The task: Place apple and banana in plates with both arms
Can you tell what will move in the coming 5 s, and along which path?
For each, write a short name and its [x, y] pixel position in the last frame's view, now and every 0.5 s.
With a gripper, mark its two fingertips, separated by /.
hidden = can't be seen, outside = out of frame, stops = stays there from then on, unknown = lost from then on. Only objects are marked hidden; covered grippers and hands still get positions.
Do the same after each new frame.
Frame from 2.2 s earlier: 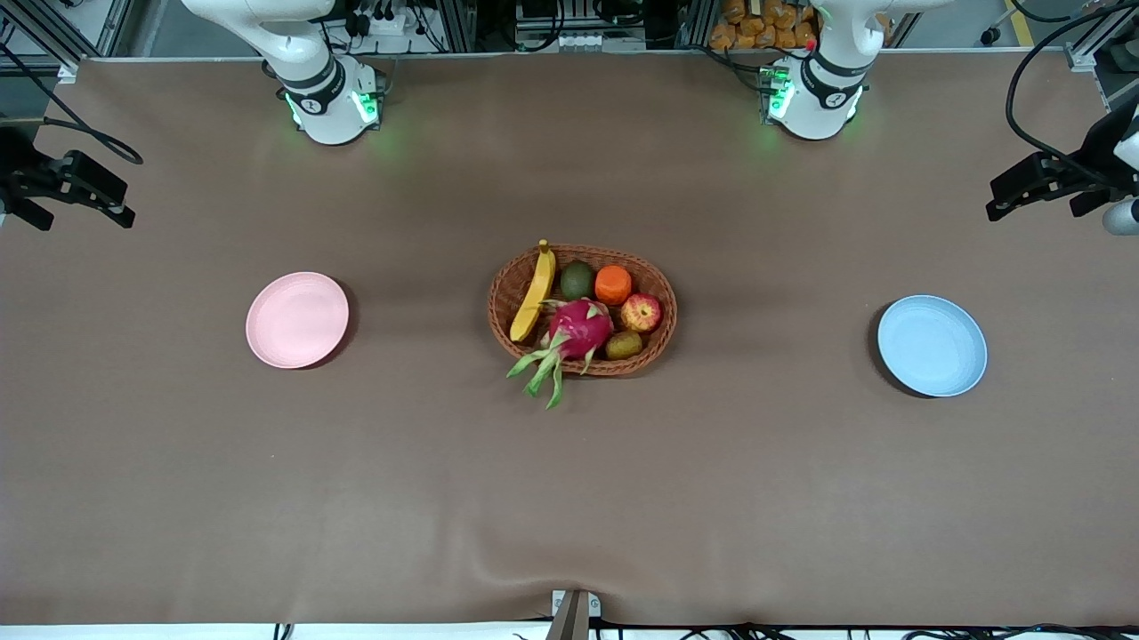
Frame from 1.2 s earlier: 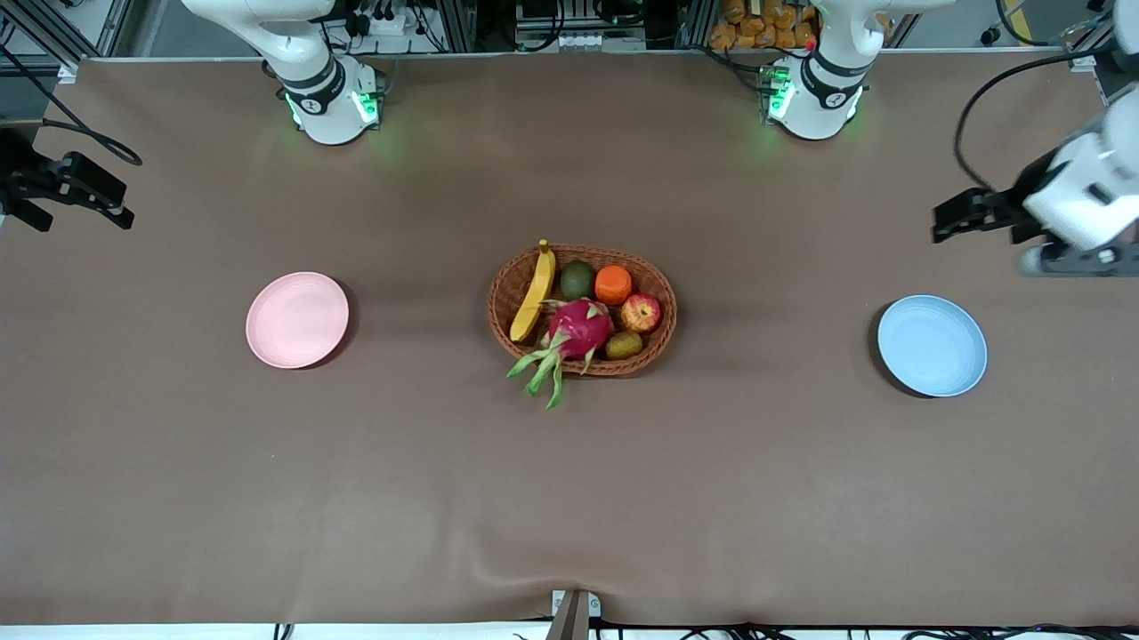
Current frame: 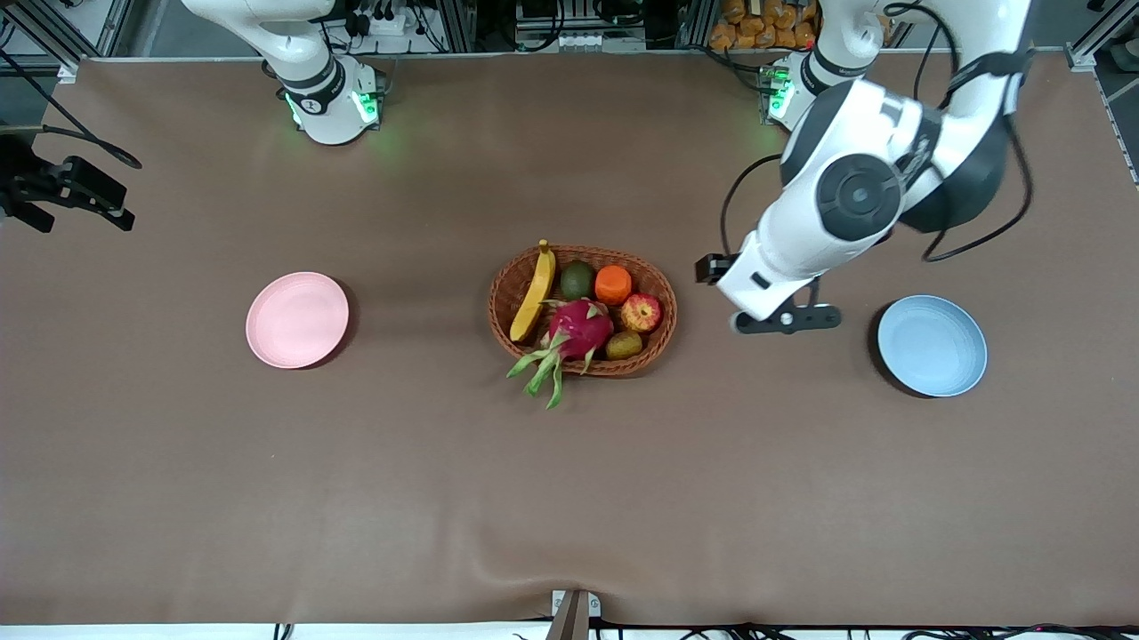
robot's left gripper: [713, 279]/[772, 275] [661, 299]/[715, 293] [630, 321]/[679, 313] [611, 317]/[658, 307] [618, 317]/[664, 307] [623, 320]/[669, 309] [619, 319]/[665, 308] [618, 320]/[664, 309] [618, 320]/[657, 311] [628, 314]/[663, 306] [682, 314]/[721, 305]
robot's right gripper: [54, 226]/[129, 224] [52, 226]/[127, 225] [52, 226]/[126, 225] [51, 226]/[126, 225] [51, 226]/[126, 225] [52, 226]/[126, 225] [70, 228]/[141, 227] [72, 230]/[143, 230] [72, 230]/[142, 230] [71, 230]/[141, 230] [120, 234]/[190, 227]

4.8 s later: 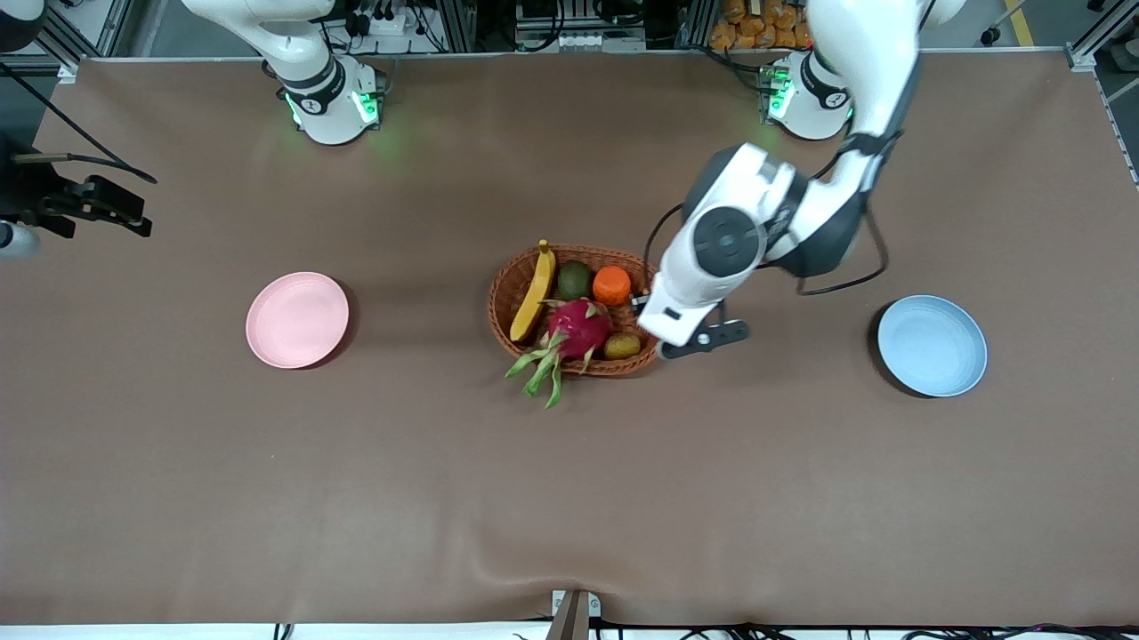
red-yellow apple: hidden [790, 324] [887, 338] [950, 334] [975, 329] [956, 337] [943, 341] stops
yellow banana: [536, 292] [536, 292] [536, 292] [536, 292] [536, 292] [536, 292] [536, 292] [535, 294] [498, 304] [444, 317] [302, 347]
robot's left gripper: [647, 308]/[684, 298] [750, 332]/[791, 326] [871, 348]/[914, 348] [954, 333]/[994, 335] [964, 331]/[1002, 334] [943, 341]/[979, 345] [936, 342]/[971, 346] [925, 344]/[968, 349] [925, 352]/[976, 360] [932, 353]/[989, 367] [926, 341]/[991, 361]
robot's right gripper: [76, 231]/[147, 230] [191, 243]/[257, 228] [352, 263]/[410, 246] [461, 258]/[513, 252] [512, 253]/[558, 250] [524, 252]/[557, 252] [532, 247]/[557, 247] [540, 247]/[548, 247] [527, 243]/[535, 243] [454, 255]/[464, 256] [302, 284]/[313, 284]

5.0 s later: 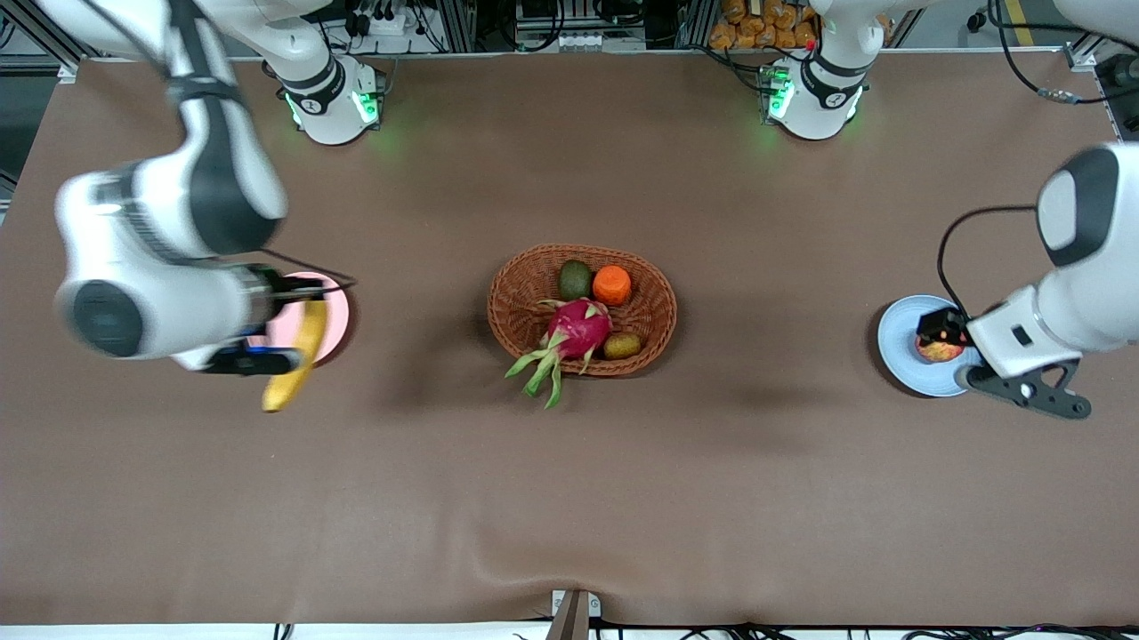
yellow banana: [303, 347] [225, 350] [232, 342] [257, 332] [279, 322] [290, 315] [287, 311] stops
robot's left gripper: [926, 342]/[991, 361] [942, 277]/[1016, 288] [995, 205]/[1075, 210] [1013, 200]/[1094, 202] [1010, 210]/[1089, 210] [1010, 213]/[1088, 208] [1006, 215]/[1084, 210] [1005, 215]/[1083, 210] [995, 223]/[1070, 219] [988, 223]/[1061, 220] [986, 223]/[1060, 220]
robot's right gripper: [304, 283]/[314, 283] [215, 284]/[226, 284] [231, 288]/[241, 288] [258, 278]/[267, 278] [275, 271]/[283, 271] [283, 265]/[291, 264] [278, 265]/[300, 263] [253, 266]/[302, 261] [192, 261]/[254, 252] [113, 255]/[183, 250] [100, 226]/[171, 223]

